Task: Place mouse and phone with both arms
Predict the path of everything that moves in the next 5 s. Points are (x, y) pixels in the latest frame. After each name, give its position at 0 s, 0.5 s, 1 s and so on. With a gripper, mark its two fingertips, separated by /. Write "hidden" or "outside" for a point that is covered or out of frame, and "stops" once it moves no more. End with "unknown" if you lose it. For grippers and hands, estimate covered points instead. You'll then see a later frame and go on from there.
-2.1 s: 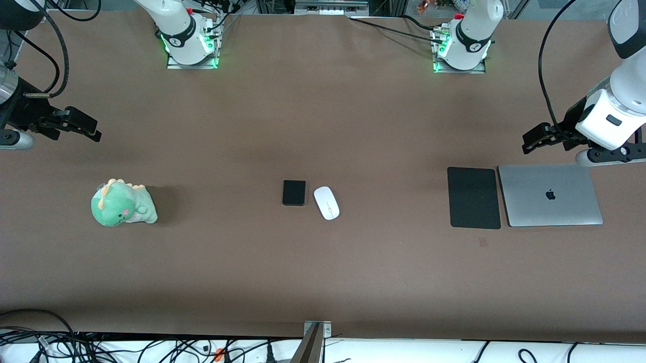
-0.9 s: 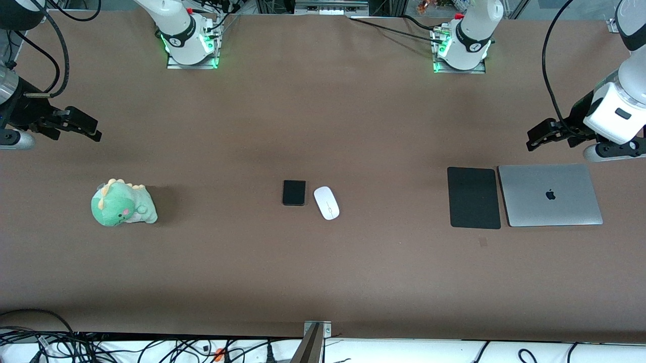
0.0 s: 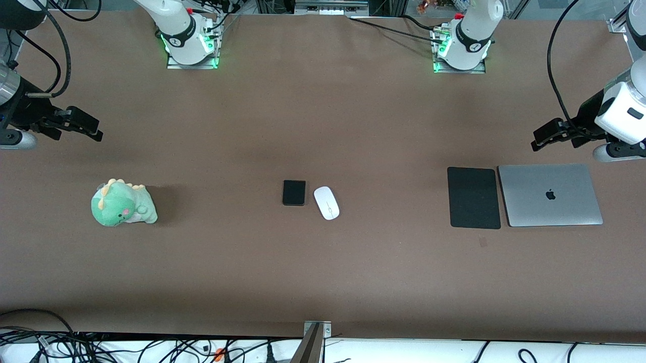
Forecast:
robot's left gripper: (534, 147)/(571, 144) (534, 147)/(571, 144) (534, 147)/(571, 144) (531, 147)/(568, 144) (495, 151)/(530, 145) (405, 171)/(435, 160) (352, 195)/(377, 181) (329, 205)/(352, 189) (317, 214)/(338, 199) (314, 211)/(334, 196) (318, 209)/(333, 200)
robot's right gripper: (61, 136)/(99, 138) (62, 136)/(99, 138) (62, 136)/(100, 138) (65, 137)/(103, 137) (66, 137)/(104, 137) (66, 137)/(104, 137) (66, 137)/(104, 137) (74, 139)/(111, 139) (80, 141)/(117, 141) (81, 141)/(118, 141) (89, 143)/(126, 142)

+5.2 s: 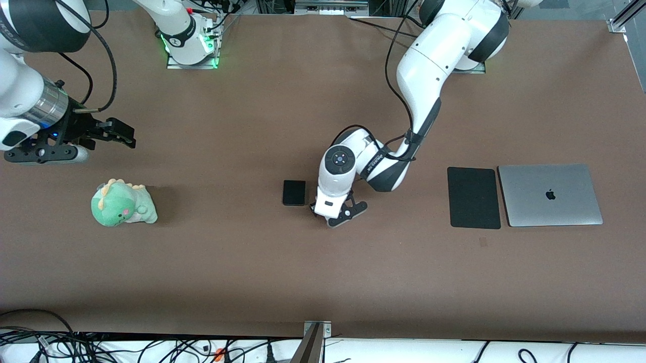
robot's left gripper: (321, 212)/(335, 204) (355, 228)/(372, 222) (403, 229)/(421, 226) (459, 216)/(477, 217) (473, 206)/(490, 207) (468, 201)/(485, 203) (470, 207)/(497, 209) (505, 204)/(538, 205) (536, 167)/(576, 166) (538, 160)/(580, 160) (540, 157)/(582, 157)
robot's right gripper: (95, 146)/(132, 145) (120, 156)/(155, 154) (165, 167)/(198, 168) (204, 178)/(236, 182) (247, 188)/(276, 191) (269, 190)/(296, 192) (278, 194)/(304, 195) (279, 196)/(305, 196) (280, 197)/(306, 196) stops

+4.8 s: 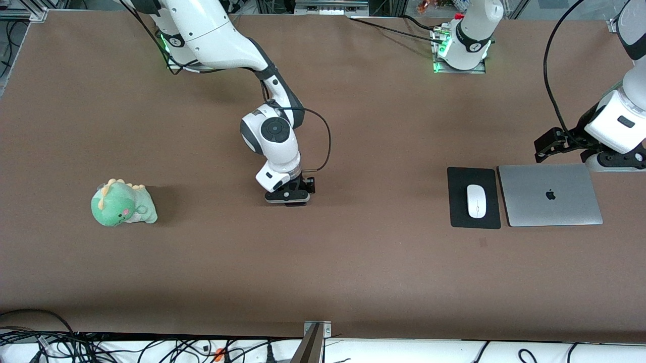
small black phone: (294, 193) (286, 197) (259, 205) (228, 207) (198, 209) (187, 202) stops
robot's right gripper: (285, 197)/(306, 197) (275, 201)/(297, 199) (238, 215)/(261, 211) (200, 219)/(223, 218) (185, 213)/(207, 212) (175, 207)/(197, 206) (172, 205)/(198, 203) (169, 205)/(196, 203) (155, 196)/(185, 194) (124, 164)/(156, 163) (93, 140)/(127, 139)

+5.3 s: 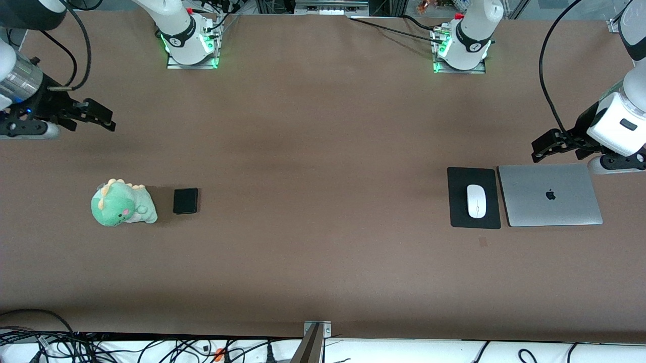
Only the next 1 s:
robot's right gripper: (77, 128)/(112, 128) (53, 110)/(90, 112) (38, 103)/(78, 104)

